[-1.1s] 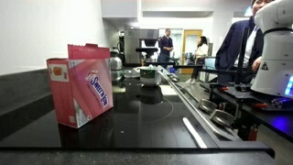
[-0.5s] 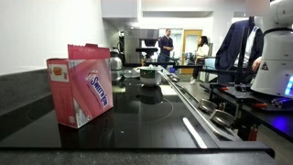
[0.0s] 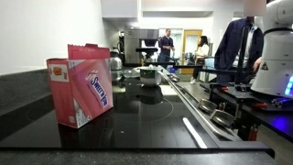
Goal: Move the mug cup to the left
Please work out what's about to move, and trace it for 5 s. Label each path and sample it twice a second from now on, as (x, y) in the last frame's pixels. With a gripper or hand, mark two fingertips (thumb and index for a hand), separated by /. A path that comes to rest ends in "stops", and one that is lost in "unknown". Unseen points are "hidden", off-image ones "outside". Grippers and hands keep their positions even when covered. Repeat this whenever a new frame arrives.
green and white mug: (151, 77) (151, 77) (151, 77) (151, 77) (151, 77) (151, 77) (151, 77) (150, 77) (143, 73) (137, 69) (133, 67)
human hand: (257, 68)/(254, 72) (258, 68)/(255, 72) (259, 67)/(257, 70) (259, 67)/(257, 70) (259, 67)/(257, 70) (257, 68)/(256, 71) (252, 71)/(250, 75) (252, 73)/(250, 76) (248, 72)/(247, 75) (244, 70)/(243, 73) outside
gripper: outside (178, 5)/outside (158, 27)/(152, 20) (155, 48)/(143, 44) (156, 62)/(143, 61) (150, 67)/(137, 66) (146, 72)/(136, 72) (142, 74)/(139, 75) (140, 73)/(139, 74) (130, 67)/(128, 67) (125, 64)/(124, 65)

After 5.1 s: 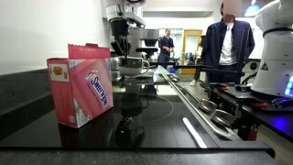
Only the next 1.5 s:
green and white mug: (132, 66) (127, 69) (124, 73) (124, 76)
gripper: (125, 64)/(124, 65) (121, 67)/(120, 67) (118, 73)/(117, 73) (118, 76)/(117, 77)

